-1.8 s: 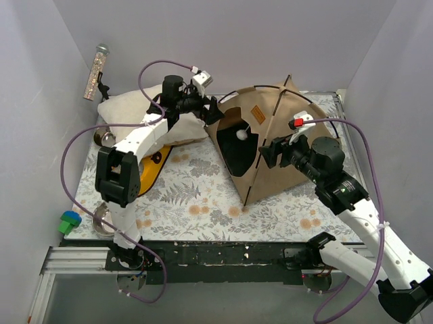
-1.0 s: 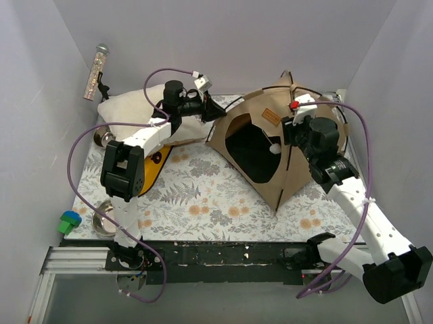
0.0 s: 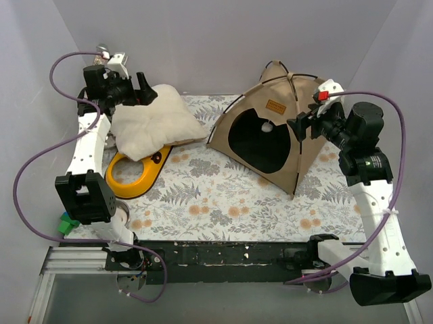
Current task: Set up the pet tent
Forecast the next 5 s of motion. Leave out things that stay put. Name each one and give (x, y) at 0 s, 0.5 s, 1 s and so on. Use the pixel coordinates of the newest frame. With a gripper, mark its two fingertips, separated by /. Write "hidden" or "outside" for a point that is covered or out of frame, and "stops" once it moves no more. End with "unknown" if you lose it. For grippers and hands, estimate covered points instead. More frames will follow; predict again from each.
white fluffy cushion: (152, 122) (152, 122) (162, 144) (175, 171) (185, 193) (185, 194) (185, 194) (189, 198) (191, 198) (205, 180) (232, 171)
robot's left gripper: (138, 93)/(159, 94) (168, 127)/(182, 142) (165, 95)/(166, 97) (161, 185)/(164, 213) (131, 159)/(152, 159) (130, 175)/(151, 167) (138, 180)/(156, 176) (136, 184)/(155, 181) (146, 191)/(154, 190) (190, 155)/(191, 156) (245, 149)/(246, 149)
robot's right gripper: (287, 119)/(306, 106) (252, 147)/(265, 132) (250, 143)/(263, 128) (249, 159)/(258, 141) (242, 194)/(244, 177) (226, 210)/(232, 198) (215, 207)/(222, 197) (217, 188)/(229, 183) (219, 192)/(220, 192) (232, 182)/(232, 182) (261, 176)/(261, 176)

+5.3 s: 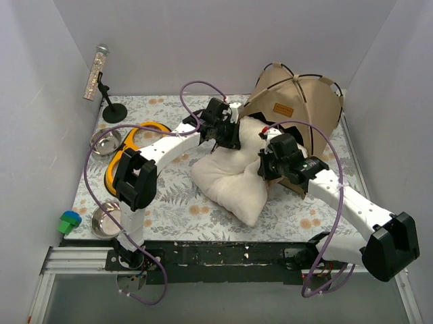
white fluffy cushion: (239, 169) (242, 167) (244, 165) (255, 164) (263, 164) (263, 163) (262, 162) (260, 162) (258, 161) stops
robot's left gripper: (240, 149)/(241, 149) (234, 146)/(235, 146) (238, 145)/(239, 145) (248, 138)/(250, 139) (248, 138)/(250, 140) (247, 136)/(250, 140) (262, 131)/(263, 133) (250, 116)/(261, 136) (211, 140)/(226, 154) (192, 161)/(210, 165) (199, 164)/(215, 165)
robot's right gripper: (259, 171)/(259, 171) (256, 152)/(256, 152) (266, 157)/(269, 156) (254, 138)/(267, 131) (302, 120)/(320, 116) (308, 122)/(317, 120) (302, 124)/(302, 124) (299, 126)/(299, 126) (292, 132)/(310, 129) (280, 183)/(292, 165) (274, 212)/(272, 191)

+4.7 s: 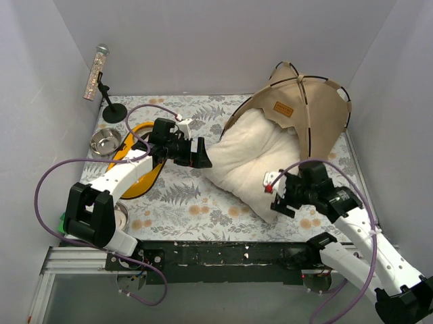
white fluffy cushion: (256, 161) (257, 158) (263, 146) (269, 137) (271, 135) (273, 136) (272, 138) stops
robot's left gripper: (195, 162)/(212, 165) (205, 168)/(218, 170) (231, 160)/(232, 161) (251, 141)/(252, 142) (256, 130)/(256, 131) (249, 137)/(255, 141) (241, 116)/(257, 128) (212, 126)/(229, 132) (185, 120)/(204, 124) (168, 127)/(188, 128) (122, 138)/(142, 134)
robot's right gripper: (275, 206)/(280, 185) (274, 209)/(272, 190) (273, 174)/(273, 174) (282, 147)/(282, 147) (291, 133)/(291, 133) (294, 144)/(294, 143) (282, 149)/(290, 133) (271, 163)/(275, 152) (295, 151)/(296, 150) (287, 166)/(292, 152) (266, 147)/(279, 127)

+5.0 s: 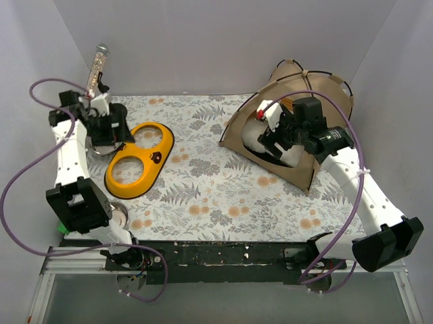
steel pet bowl: (109, 219) (110, 218) (118, 211) (122, 197) (124, 183) (127, 169) stops
steel pet bowl: (106, 141) (106, 141) (106, 141) (106, 141) (106, 141) (106, 141) (106, 141) (106, 141) (109, 119) (127, 122) (144, 135)
robot's left gripper: (115, 144)/(136, 141) (92, 208)/(113, 216) (104, 206)/(105, 207) (93, 162)/(94, 162) (108, 175)/(120, 166) (92, 151)/(112, 153) (92, 142)/(103, 155) (104, 150)/(108, 160) (104, 126)/(104, 127) (154, 138)/(154, 139) (149, 136)/(156, 148)
robot's right gripper: (265, 147)/(277, 128) (254, 155)/(262, 139) (254, 155)/(262, 139) (253, 159)/(262, 145) (253, 160)/(262, 145) (253, 160)/(262, 145) (254, 159)/(262, 145) (255, 160)/(264, 146) (255, 160)/(264, 146) stops

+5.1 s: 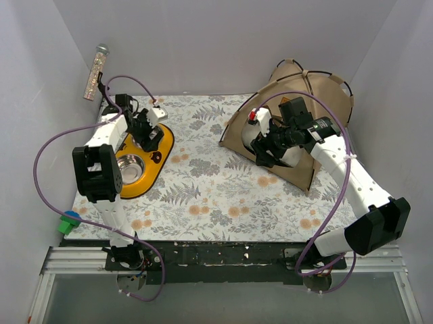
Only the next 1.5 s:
robot's left gripper: (148, 134)/(158, 149) (135, 91)/(156, 99) (141, 138)/(162, 134) (147, 149)/(169, 149)
robot's right gripper: (256, 163)/(265, 149) (256, 155)/(267, 140) (288, 153)/(307, 146) (302, 169)/(322, 163)

